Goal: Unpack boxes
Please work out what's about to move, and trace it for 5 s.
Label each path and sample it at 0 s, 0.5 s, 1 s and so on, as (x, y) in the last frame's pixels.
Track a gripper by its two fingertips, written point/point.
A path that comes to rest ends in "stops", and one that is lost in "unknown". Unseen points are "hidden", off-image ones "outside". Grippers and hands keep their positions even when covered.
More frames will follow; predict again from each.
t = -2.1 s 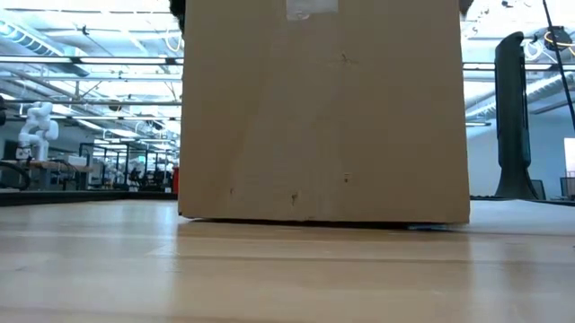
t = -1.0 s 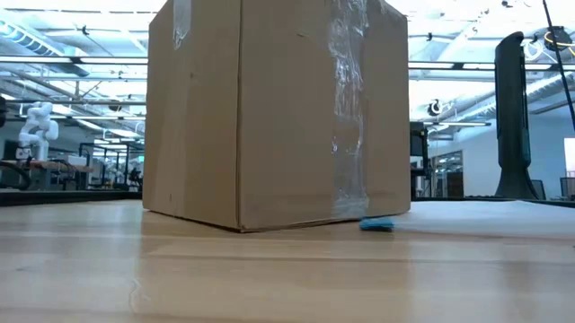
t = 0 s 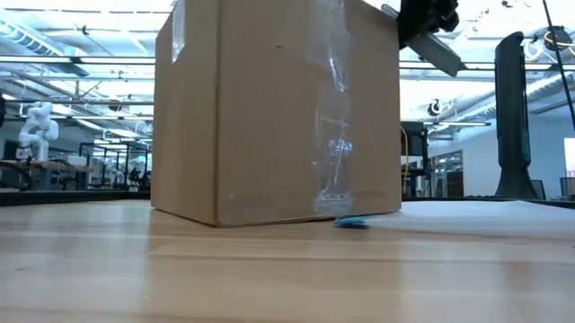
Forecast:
brown cardboard box: (277, 104) (236, 98) (208, 97) (208, 97) (214, 97) (226, 97) (233, 97) (231, 97) (235, 98) (247, 100) (259, 100)
white mat with blue border: (472, 217) (460, 220) (456, 221) (456, 221) (459, 221) (465, 221) (469, 221) (471, 221) (477, 225) (488, 233) (492, 235)
gray utility knife: (423, 40) (430, 13) (454, 4) hidden hidden hidden hidden hidden hidden hidden hidden
right gripper: (396, 49)/(403, 48) outside outside outside outside (359, 23)/(365, 26) outside outside outside outside outside

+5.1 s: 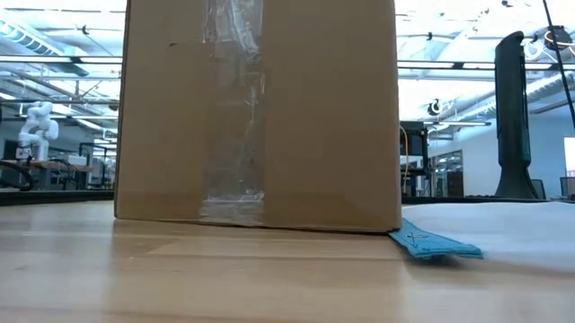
brown cardboard box: (261, 100) (267, 97) (282, 97) (285, 97) (291, 97) (294, 97) (290, 98) (285, 98) (281, 99) stops
white mat with blue border: (492, 235) (514, 238) (536, 235) (537, 235) (538, 235) (538, 235) (532, 234) (525, 232) (519, 231) stops

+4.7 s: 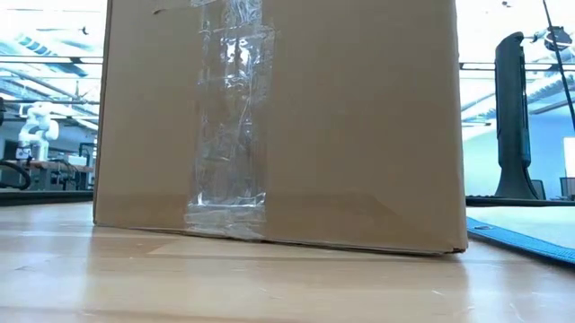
brown cardboard box: (281, 99) (279, 99) (284, 101) (290, 103) (288, 104) (288, 105) (297, 108) (306, 107) (316, 106) (320, 106) (324, 107)

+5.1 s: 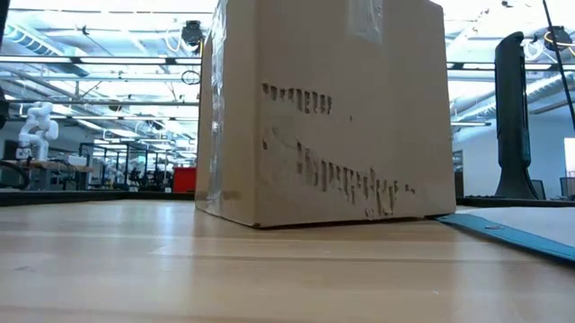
brown cardboard box: (324, 108) (323, 108) (323, 108) (320, 108) (317, 108) (315, 108) (313, 108) (307, 111) (323, 111) stops

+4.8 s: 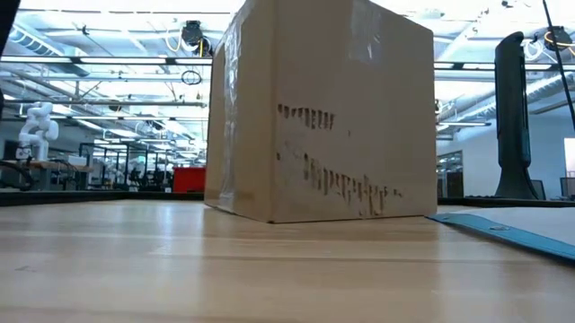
brown cardboard box: (320, 111) (319, 112) (314, 111) (310, 110) (307, 110) (304, 111) stops
gray utility knife: hidden hidden hidden hidden hidden hidden (547, 125) (544, 186) (540, 202) stops
right gripper: outside outside outside outside outside outside (544, 157)/(553, 157) (530, 198)/(542, 197) (478, 148)/(493, 149) (410, 70)/(428, 77) (363, 50)/(388, 57)

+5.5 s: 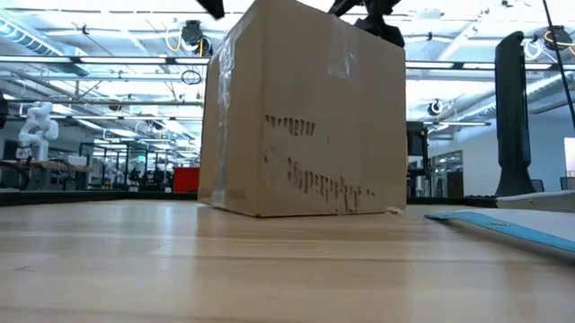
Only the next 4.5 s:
brown cardboard box: (302, 113) (306, 113) (311, 113) (333, 101) (355, 90) (362, 92) (362, 101) (359, 104) (338, 104) (313, 104)
white mat with blue border: (519, 225) (519, 225) (519, 225) (525, 225) (530, 225) (533, 225) (534, 225) (540, 227) (537, 227) (532, 227)
left gripper: (220, 19)/(268, 13) (222, 46)/(261, 37) (224, 74)/(253, 61) outside outside outside outside outside outside outside

